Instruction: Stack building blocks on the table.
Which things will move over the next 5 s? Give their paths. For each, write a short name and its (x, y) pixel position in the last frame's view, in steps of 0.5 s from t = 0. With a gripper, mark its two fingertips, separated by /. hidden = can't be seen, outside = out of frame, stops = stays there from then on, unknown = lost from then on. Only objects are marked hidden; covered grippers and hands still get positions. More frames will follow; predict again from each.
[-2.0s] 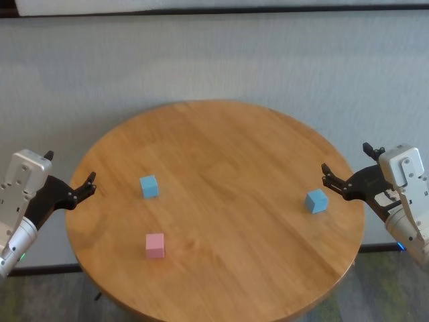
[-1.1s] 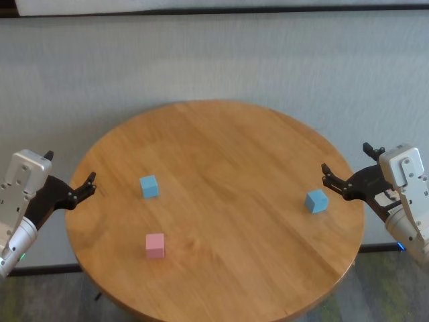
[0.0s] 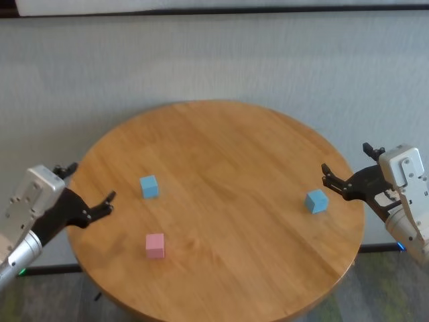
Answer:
robot's left gripper: (76, 163)/(111, 189) (115, 181)/(145, 213) (136, 200)/(162, 233) (141, 211)/(166, 243) (145, 218)/(168, 249) (147, 221)/(171, 252) (148, 221)/(171, 251) (148, 222)/(172, 251) (152, 224)/(173, 251) (157, 229)/(172, 250) (156, 229)/(169, 246)

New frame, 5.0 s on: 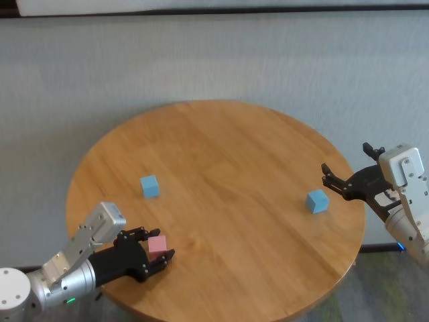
pink cube: (158, 248) (152, 224) (180, 194) (202, 195) (208, 202) (214, 210) (214, 213) stops
robot's left gripper: (156, 229)/(169, 246) (156, 206)/(170, 222) (180, 180)/(193, 196) (202, 181)/(215, 197) (214, 193)/(225, 209) (216, 197)/(228, 213) (211, 190)/(227, 211) (188, 172)/(211, 199) (149, 168)/(176, 196) (125, 178)/(153, 207) (122, 180)/(151, 208)
robot's right gripper: (322, 168)/(359, 149) (322, 168)/(359, 149) (322, 168)/(359, 149) (322, 168)/(359, 149) (322, 168)/(359, 149) (322, 168)/(359, 149) (322, 168)/(359, 149) (322, 168)/(359, 149) (322, 168)/(359, 149) (323, 168)/(361, 149) (323, 176)/(361, 160)

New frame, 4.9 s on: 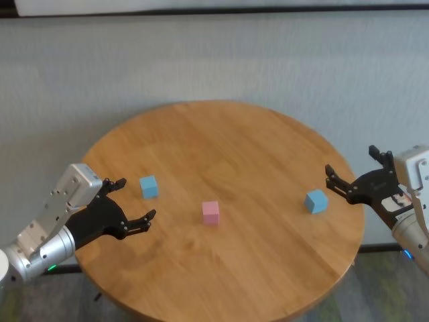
light blue cube: (316, 201) (316, 201) (316, 201) (316, 201) (316, 201) (316, 201) (316, 201) (316, 201) (316, 201) (316, 199) (303, 192)
robot's right gripper: (324, 173)/(362, 156) (315, 192)/(352, 177) (305, 201)/(341, 187) (301, 202)/(337, 191) (299, 201)/(335, 192) (299, 201)/(334, 192) (299, 200)/(333, 192) (298, 201)/(332, 193) (300, 202)/(329, 195) (305, 200)/(323, 196) (292, 194)/(305, 190)

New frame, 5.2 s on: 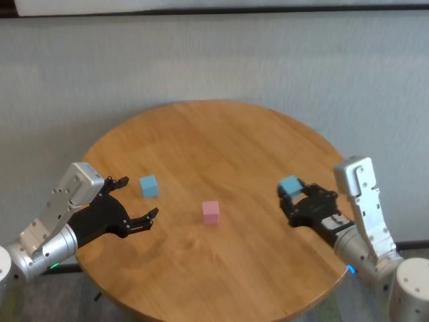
light blue cube: (290, 188) (251, 205) (236, 204) (222, 202) (215, 197) (211, 197) stops
robot's right gripper: (278, 196)/(290, 190) (243, 208)/(255, 201) (224, 210)/(236, 203) (211, 206)/(222, 199) (204, 202)/(216, 195) (201, 203)/(212, 196) (199, 204)/(210, 197) (199, 205)/(210, 198) (199, 205)/(210, 198) (196, 204)/(212, 194) (195, 191)/(224, 176)

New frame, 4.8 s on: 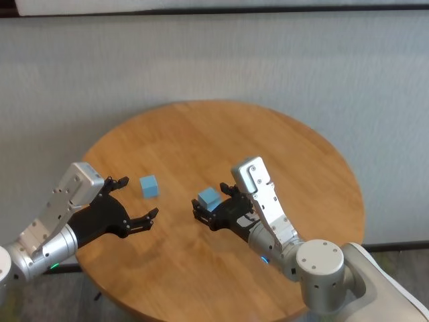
robot's left gripper: (125, 179)/(153, 207) (125, 179)/(153, 207) (125, 179)/(153, 207) (122, 180)/(150, 208) (104, 187)/(136, 213) (98, 186)/(130, 209) (105, 177)/(135, 199) (108, 176)/(138, 196) (115, 176)/(144, 196) (125, 175)/(152, 196) (132, 175)/(159, 195)
robot's right gripper: (193, 201)/(216, 188) (206, 177)/(239, 162) (252, 156)/(287, 146) (278, 153)/(313, 145) stops

